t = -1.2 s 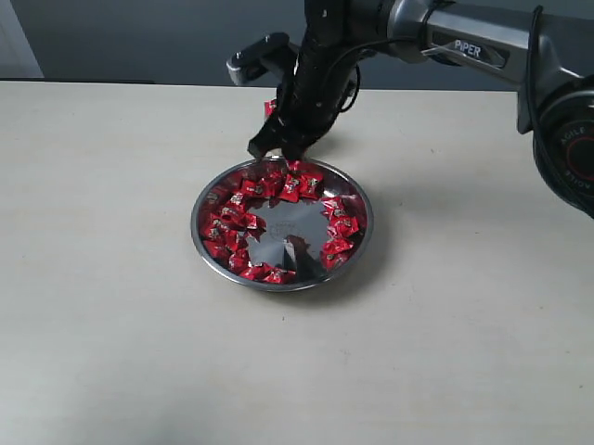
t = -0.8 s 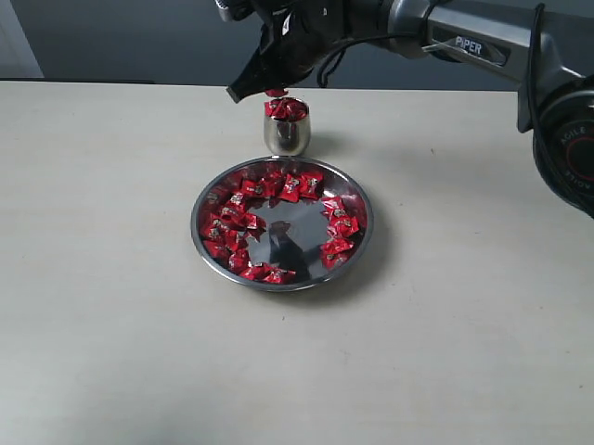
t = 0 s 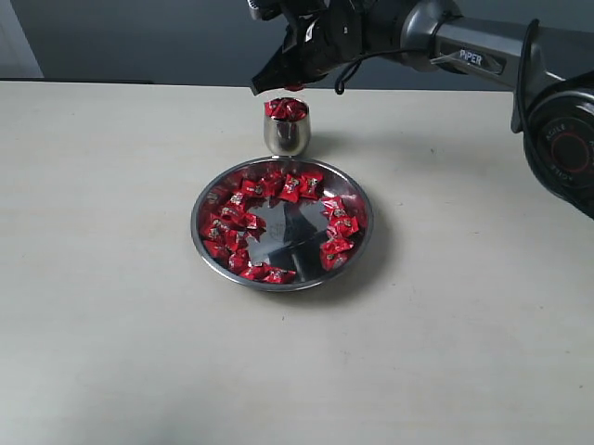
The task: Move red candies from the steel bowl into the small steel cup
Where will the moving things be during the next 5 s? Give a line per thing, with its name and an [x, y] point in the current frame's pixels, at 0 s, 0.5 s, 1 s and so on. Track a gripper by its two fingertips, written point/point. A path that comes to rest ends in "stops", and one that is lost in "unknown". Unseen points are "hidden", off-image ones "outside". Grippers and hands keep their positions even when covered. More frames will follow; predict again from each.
red wrapped candy: [293, 85] [289, 101] [287, 101] [286, 99] [285, 96] stops
robot's right gripper: [285, 73]/[285, 73] [284, 86]/[285, 86] [280, 91]/[288, 87] [277, 92]/[290, 86] [276, 88]/[289, 81] [274, 66]/[288, 59] [294, 58]/[295, 58] [433, 133]/[433, 133] outside outside outside

